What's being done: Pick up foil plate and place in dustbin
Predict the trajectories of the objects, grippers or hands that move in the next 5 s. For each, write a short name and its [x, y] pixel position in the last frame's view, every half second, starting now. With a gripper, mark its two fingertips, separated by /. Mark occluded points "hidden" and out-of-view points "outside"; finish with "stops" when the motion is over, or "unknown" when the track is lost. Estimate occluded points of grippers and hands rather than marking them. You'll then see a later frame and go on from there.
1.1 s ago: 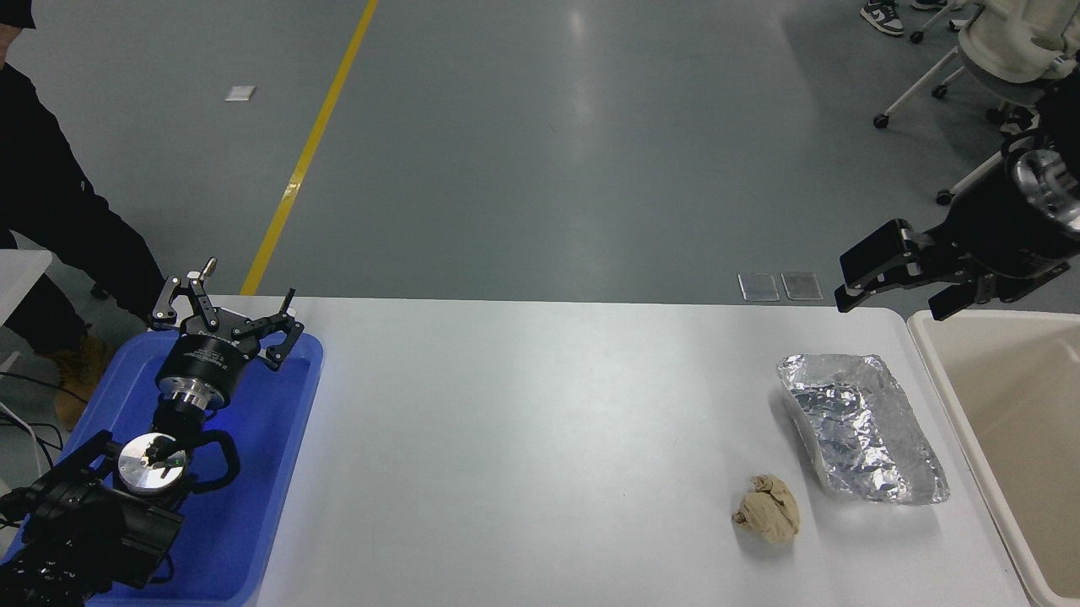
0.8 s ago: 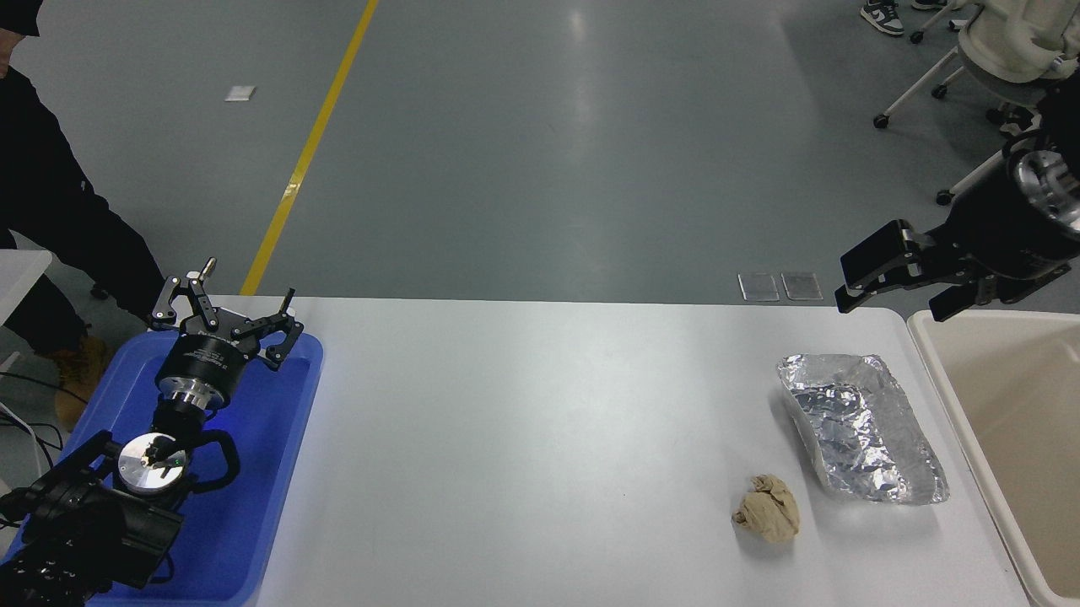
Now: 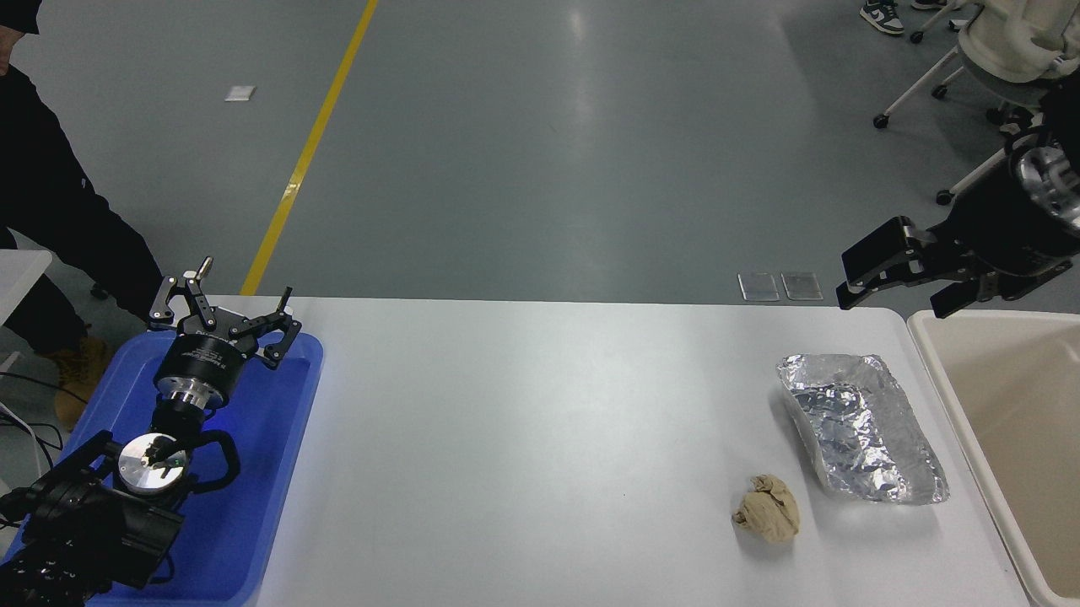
crumpled foil plate: [861, 428] [861, 428] [861, 428] [861, 428] [861, 428] [861, 428] [861, 428] [861, 428] [862, 418] [868, 398] [885, 335]
robot's right gripper: [849, 302]/[938, 309] [854, 305]/[942, 313] [869, 303]/[960, 314] [900, 320]/[992, 334] [938, 308]/[1023, 324] [928, 363]/[1006, 378] [892, 408]/[964, 424] [882, 422]/[951, 436] [905, 432]/[905, 432] [909, 419]/[909, 419] [937, 335]/[937, 335]

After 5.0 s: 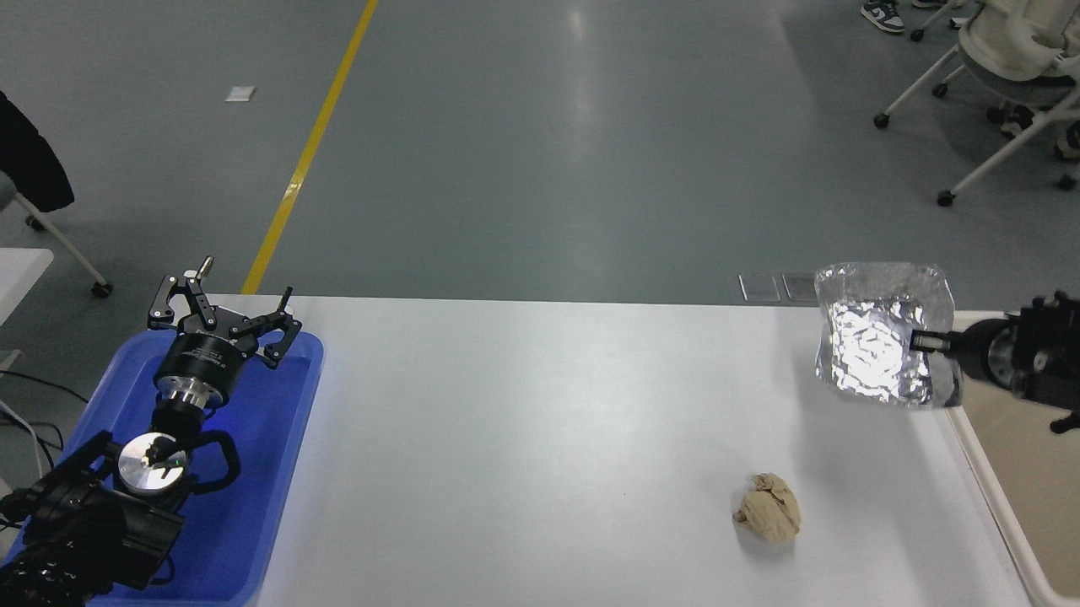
crumpled foil plate: [886, 334] [941, 237] [986, 192] [1050, 239] [1071, 337] [1070, 406] hidden hidden hidden hidden hidden
robot's right gripper: [938, 333]/[938, 333] [996, 245]/[996, 245] [1051, 200]/[1051, 200] outside outside outside outside outside [1053, 272]/outside [952, 176]/[1040, 192] [841, 245]/[927, 253]

